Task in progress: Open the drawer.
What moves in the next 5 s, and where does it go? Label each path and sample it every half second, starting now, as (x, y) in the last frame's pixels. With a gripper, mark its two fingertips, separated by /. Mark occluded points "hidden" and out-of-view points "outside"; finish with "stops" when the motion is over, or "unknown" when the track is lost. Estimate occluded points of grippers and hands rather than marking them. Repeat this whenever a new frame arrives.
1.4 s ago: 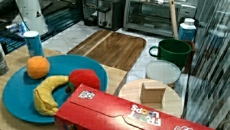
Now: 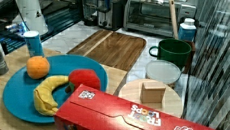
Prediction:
black robot gripper: (107, 9)/(121, 3) (102, 24)/(117, 17) (96, 37)/(111, 29) (89, 45)/(104, 37) (81, 53)/(97, 45) (78, 55)/(96, 49) (81, 57)/(97, 51) (84, 58)/(99, 53) (82, 61)/(98, 57) (79, 63)/(97, 60) (83, 61)/(101, 59)

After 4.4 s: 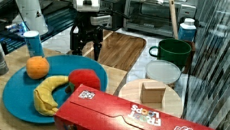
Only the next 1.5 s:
wooden drawer with black handle: hidden hidden (75, 72) (89, 57)
black robot gripper: (78, 63)/(96, 61) (82, 62)/(100, 59) (90, 57)/(107, 55) (105, 46)/(118, 45)

